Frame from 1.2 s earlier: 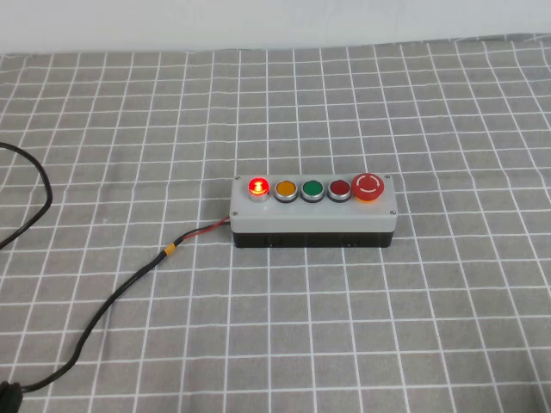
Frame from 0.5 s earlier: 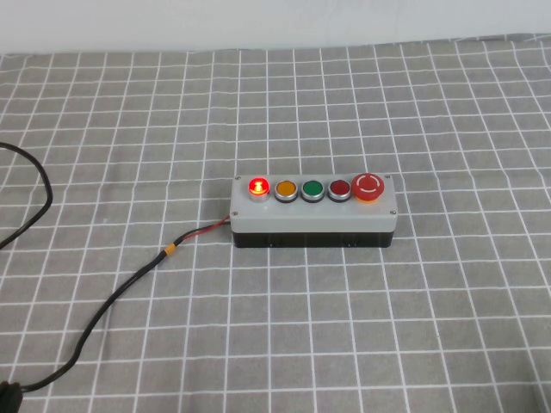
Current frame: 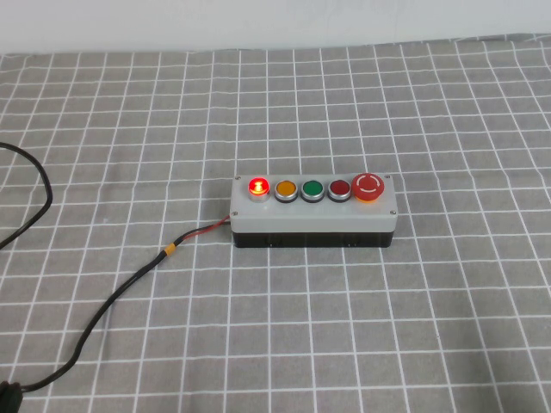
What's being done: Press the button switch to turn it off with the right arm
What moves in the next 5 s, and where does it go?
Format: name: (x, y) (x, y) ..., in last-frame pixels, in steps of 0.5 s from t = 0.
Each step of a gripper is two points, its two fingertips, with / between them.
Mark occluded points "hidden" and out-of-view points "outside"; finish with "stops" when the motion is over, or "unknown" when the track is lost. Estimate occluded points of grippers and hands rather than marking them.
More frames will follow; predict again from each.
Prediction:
robot's right gripper: outside outside outside (548, 113)/(548, 113) (433, 96)/(433, 96) (322, 48)/(322, 48) (271, 120)/(271, 120) (253, 169)/(253, 169) (266, 165)/(266, 165) (261, 167)/(261, 167) (260, 179)/(260, 179)

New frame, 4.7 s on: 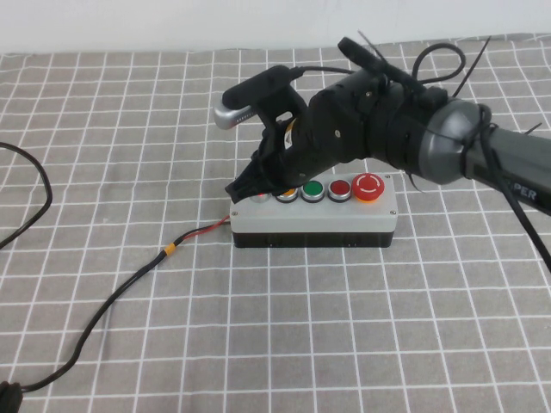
robot's right gripper: (262, 178)/(262, 178) (260, 183)/(260, 183) (263, 171)/(263, 171) (344, 49)/(344, 49) (511, 120)/(511, 120) outside outside outside outside outside outside

